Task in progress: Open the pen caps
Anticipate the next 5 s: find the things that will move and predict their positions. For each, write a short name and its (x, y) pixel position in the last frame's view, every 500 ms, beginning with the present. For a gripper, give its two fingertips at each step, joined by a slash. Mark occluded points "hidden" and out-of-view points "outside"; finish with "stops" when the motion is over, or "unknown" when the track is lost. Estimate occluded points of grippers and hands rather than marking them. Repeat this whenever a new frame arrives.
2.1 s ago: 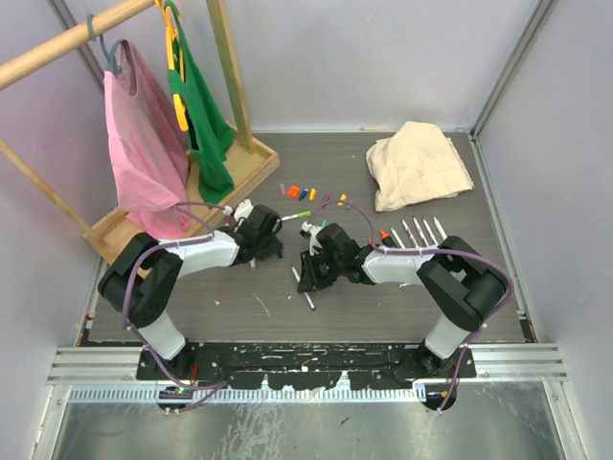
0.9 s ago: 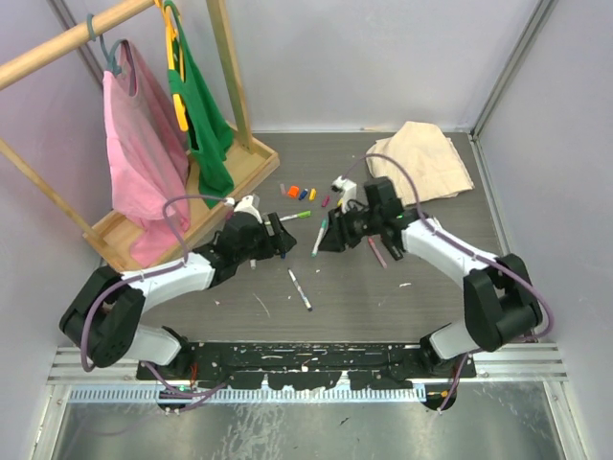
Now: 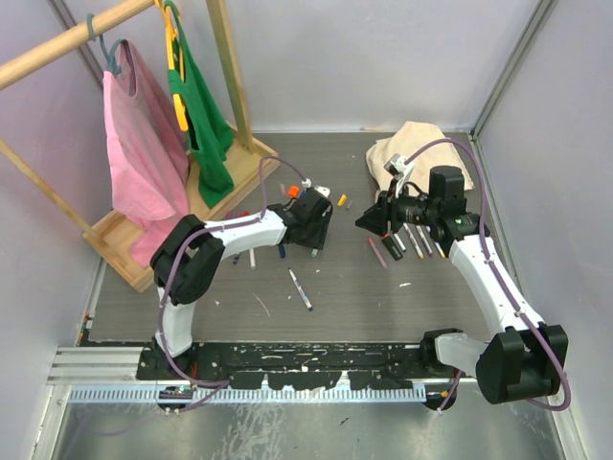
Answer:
white pen with teal end: (318, 241) (317, 241) (313, 241) (318, 231) (338, 227) (348, 229) (350, 232) (350, 234) (350, 237) (348, 239) (345, 241)
teal pen cap: hidden hidden (318, 218) (322, 209) (339, 203) (348, 205) (348, 208) (346, 212) (344, 215) (342, 217) (340, 218)
robot's left gripper: (307, 241)/(321, 244) (311, 244)/(319, 246) (312, 246)/(314, 246) (315, 235)/(317, 235) (340, 235)/(341, 236) (348, 238)/(350, 240) (351, 238)/(352, 239) (346, 238)/(354, 243) (318, 219)/(336, 234) (340, 218)/(348, 221) (350, 218)/(351, 218)
robot's right gripper: (356, 222)/(364, 214) (356, 222)/(364, 214) (356, 224)/(363, 215) (350, 231)/(355, 223) (346, 233)/(351, 224) (347, 226)/(350, 220) (344, 229)/(345, 227) (343, 232)/(343, 230) (344, 234)/(344, 232) (344, 243)/(344, 240) (344, 243)/(344, 240)

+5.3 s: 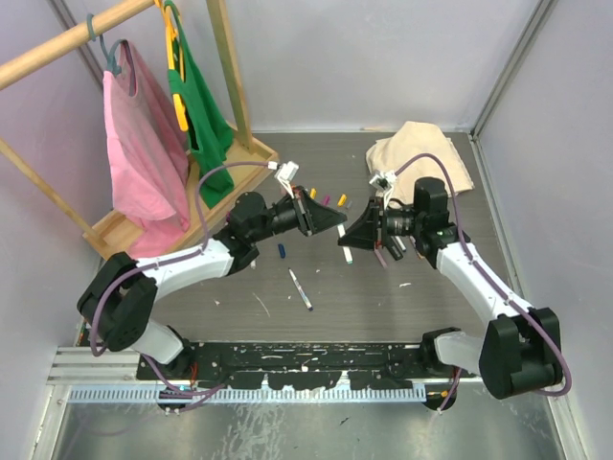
white pen with teal end: (344, 241) (327, 256) (311, 282) stops
teal pen cap: (338, 218) hidden hidden hidden (293, 248) stops
robot's left gripper: (343, 213)/(344, 214) (297, 170)/(298, 170) (280, 229)/(282, 228) (289, 241)/(291, 241) (288, 246)/(294, 244) (288, 246)/(295, 243) (275, 231)/(294, 232) (270, 202)/(295, 215) (268, 206)/(290, 219) (270, 204)/(290, 216) (277, 214)/(289, 221)
robot's right gripper: (338, 242)/(338, 240) (321, 257)/(322, 254) (306, 282)/(309, 281) (309, 281)/(312, 280) (307, 280)/(311, 279) (304, 280)/(311, 278) (311, 259)/(317, 256) (329, 248)/(332, 240) stops

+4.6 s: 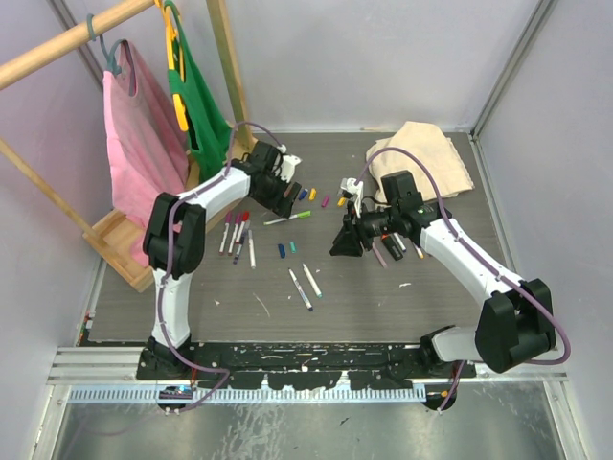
white pen with lime green end: (285, 219) (285, 219) (284, 221) (282, 222) (276, 220) (293, 217) (328, 228) (338, 232) (344, 237) stops
lime green pen cap: (305, 215) (305, 215) (301, 212) (296, 207) (289, 201) (300, 192) (328, 202) (336, 206) (343, 212) (341, 212) (337, 216)
robot's left gripper: (271, 205)/(289, 216) (278, 215)/(289, 221) (278, 220)/(284, 224) (278, 226)/(280, 228) (272, 222)/(273, 223) (291, 225)/(293, 225) (327, 234)/(328, 235) (338, 239)/(339, 240) (345, 247)/(346, 247) (341, 243)/(352, 249) (323, 228)/(342, 250)
robot's right gripper: (331, 252)/(333, 243) (331, 252)/(333, 243) (331, 252)/(333, 244) (331, 252)/(334, 243) (332, 250)/(335, 242) (345, 234)/(350, 224) (341, 240)/(344, 227) (341, 236)/(343, 225) (339, 235)/(340, 230) (336, 237)/(336, 236) (335, 238)/(335, 237)

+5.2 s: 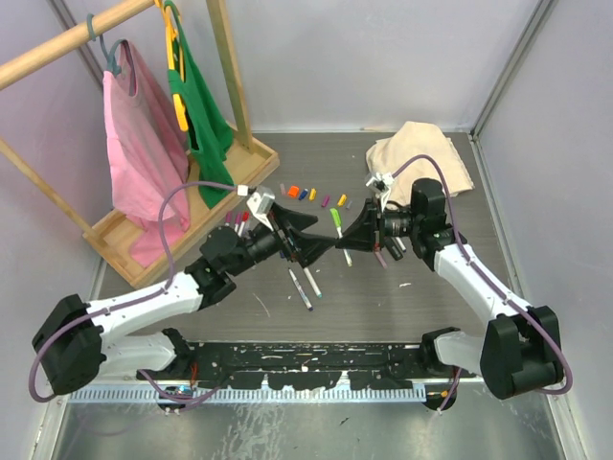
white pen with lime green end: (343, 241) (344, 247) (344, 248) (340, 244) (331, 252) (322, 264) (321, 270) stops
lime green pen cap: (335, 218) (335, 223) (336, 224) (302, 169) (281, 175) (278, 209) (277, 224) (281, 227) (293, 234) (300, 240) (302, 242)
robot's left gripper: (317, 218)/(335, 238) (337, 222)/(340, 228) (343, 224)/(343, 225) (311, 172)/(311, 173) (283, 169)/(283, 169) (278, 205)/(280, 204) (277, 222)/(278, 222) (280, 226)/(281, 225) (297, 231)/(299, 230) (300, 237)/(303, 236) (297, 244)/(304, 241)
robot's right gripper: (335, 243)/(335, 242) (336, 249)/(336, 248) (336, 252)/(336, 250) (334, 248)/(333, 246) (324, 255)/(325, 253) (318, 268)/(319, 267) (319, 273)/(322, 272) (318, 273)/(323, 270) (317, 270)/(325, 267) (321, 255)/(329, 250) (325, 247)/(334, 243)

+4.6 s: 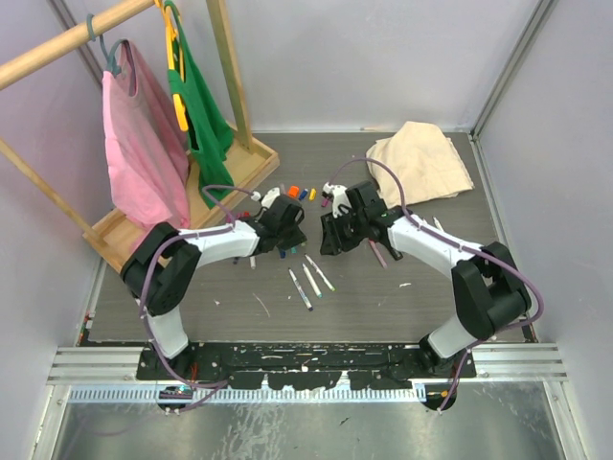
white pen with grey end: (252, 251) (252, 251) (252, 251) (252, 251) (252, 251) (253, 251) (257, 250) (271, 242) (299, 241) (328, 241) (340, 243)
grey pen cap: hidden hidden hidden hidden hidden hidden hidden (276, 221) (303, 220) (332, 218) (343, 220)
robot's left gripper: (300, 240)/(303, 239) (297, 244)/(305, 240) (291, 234)/(303, 230) (255, 243)/(278, 245) (243, 251)/(265, 254) (247, 254)/(260, 254) (255, 253)/(259, 253) (268, 245)/(271, 245) (304, 244)/(306, 245) (329, 243)/(331, 245) (340, 247)/(342, 249)
robot's right gripper: (322, 251)/(331, 247) (325, 247)/(334, 243) (326, 243)/(335, 239) (326, 251)/(332, 244) (326, 255)/(332, 246) (327, 255)/(333, 246) (328, 254)/(333, 246) (325, 253)/(330, 245) (337, 241)/(339, 231) (339, 241)/(340, 226) (339, 235)/(339, 224)

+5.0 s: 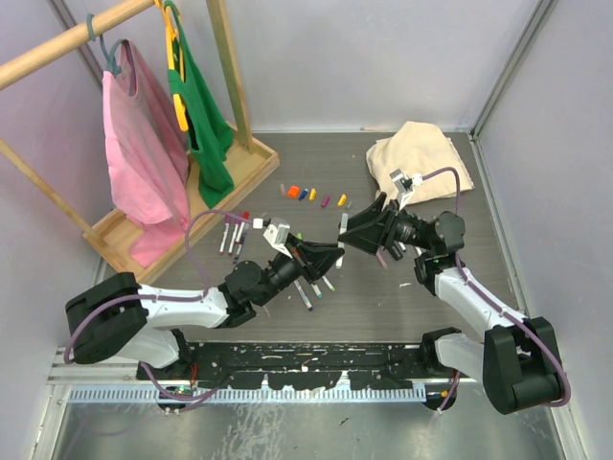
white pen with grey end: (341, 243) (343, 240) (342, 239) (342, 243) (343, 249) (344, 252) (345, 253) (343, 251) (339, 249) (334, 258) (331, 264)
grey pen cap: (344, 220) (344, 217) (342, 217) (339, 221) (337, 228) (338, 231) (338, 231) (310, 179) (298, 177) (293, 207) hidden
robot's left gripper: (340, 246)/(343, 248) (341, 244)/(344, 246) (340, 243)/(348, 249) (311, 233)/(330, 251) (316, 226)/(329, 236) (332, 224)/(340, 228) (344, 231)/(346, 232) (327, 198)/(330, 199) (303, 163)/(305, 163) (296, 205)/(299, 204) (286, 227)/(288, 226)
robot's right gripper: (338, 235)/(339, 224) (335, 235)/(335, 231) (333, 236)/(333, 234) (333, 240)/(333, 237) (334, 251)/(334, 248) (334, 252)/(334, 250) (335, 253)/(334, 250) (333, 248)/(332, 246) (331, 248)/(332, 246) (326, 258)/(328, 256) (325, 265)/(327, 264)

